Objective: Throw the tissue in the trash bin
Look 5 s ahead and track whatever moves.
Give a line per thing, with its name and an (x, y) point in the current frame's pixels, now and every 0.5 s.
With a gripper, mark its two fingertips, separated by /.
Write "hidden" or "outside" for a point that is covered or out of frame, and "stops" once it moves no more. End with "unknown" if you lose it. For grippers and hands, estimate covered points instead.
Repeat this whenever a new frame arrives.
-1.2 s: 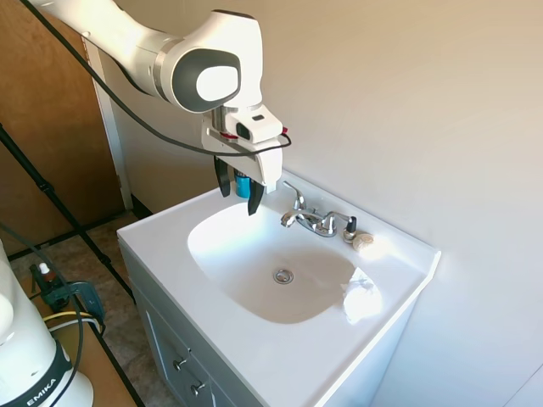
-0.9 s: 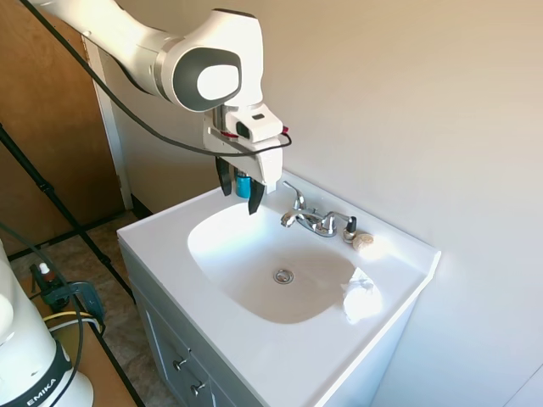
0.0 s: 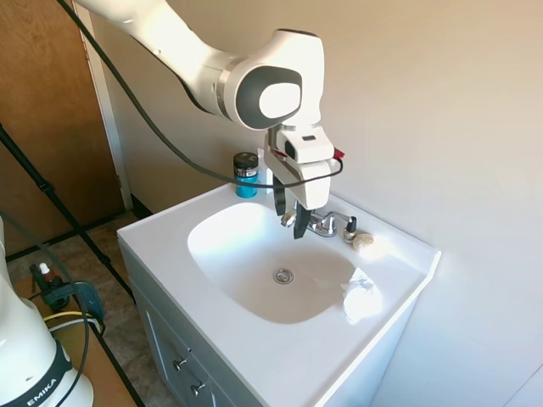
crumpled white tissue: (361, 297) (361, 297) (361, 297) (361, 297) (361, 297) (360, 296) (357, 276) (353, 238) (305, 176) (246, 125) (210, 124)
gripper: (300, 236)/(285, 215) (323, 272)/(314, 249) (343, 282)/(336, 259) (357, 297)/(351, 273) (355, 304)/(351, 279) (359, 300)/(357, 281) (359, 289)/(358, 280) (360, 242)/(360, 241) (301, 154)/(301, 154) (240, 121)/(240, 121) (208, 125)/(208, 125)

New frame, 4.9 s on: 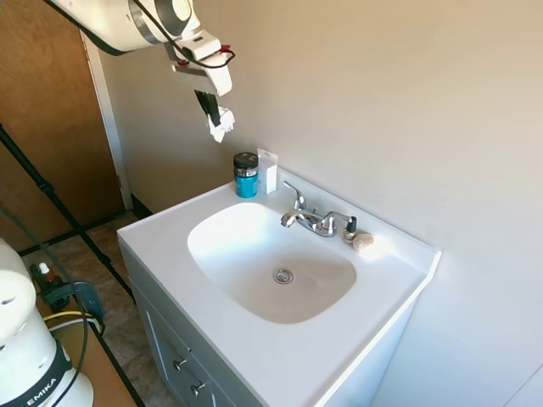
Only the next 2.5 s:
crumpled white tissue: (221, 124) (192, 137) (181, 156) (179, 160) hidden hidden
gripper: (217, 123)/(217, 123) (183, 131)/(183, 131) (181, 160)/(181, 160) (178, 158)/(178, 158) (178, 159)/(169, 158) (182, 156)/(164, 155)

